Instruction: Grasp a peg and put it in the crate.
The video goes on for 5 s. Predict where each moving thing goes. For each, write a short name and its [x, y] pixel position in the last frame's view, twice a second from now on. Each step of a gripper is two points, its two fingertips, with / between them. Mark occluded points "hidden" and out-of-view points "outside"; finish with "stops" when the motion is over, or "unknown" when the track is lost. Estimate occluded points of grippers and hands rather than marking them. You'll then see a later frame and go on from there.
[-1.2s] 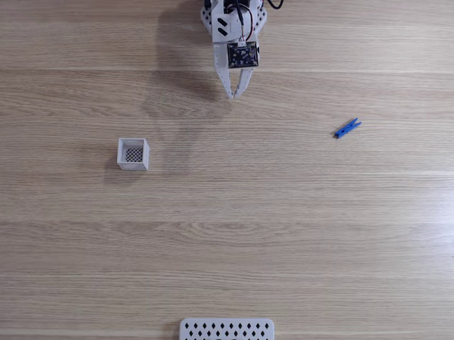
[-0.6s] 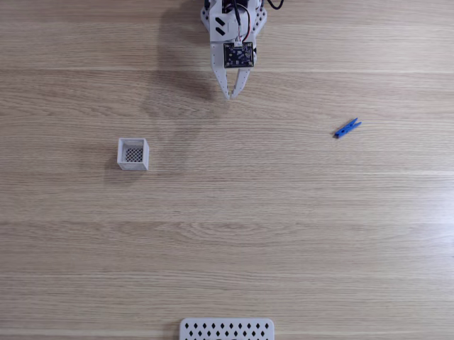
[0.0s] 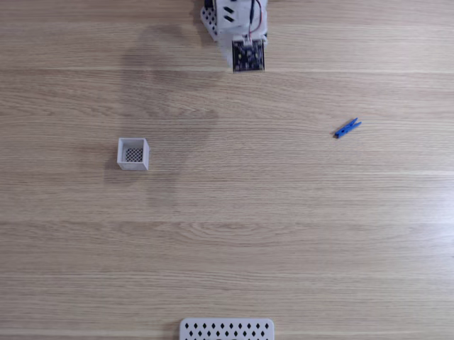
blue clothes peg: [348, 128] [348, 128] hidden hidden hidden hidden [176, 147] [129, 128] [129, 139] [129, 148] [132, 154]
gripper: [240, 70]/[240, 70] [327, 94]/[327, 94] [356, 109]/[356, 109] [338, 125]/[356, 138] [337, 124]/[354, 137] [333, 125]/[337, 127] [174, 150]/[179, 151] [121, 121]/[124, 124] [126, 145]/[130, 147] [124, 146]/[128, 149] [123, 147]/[135, 154]

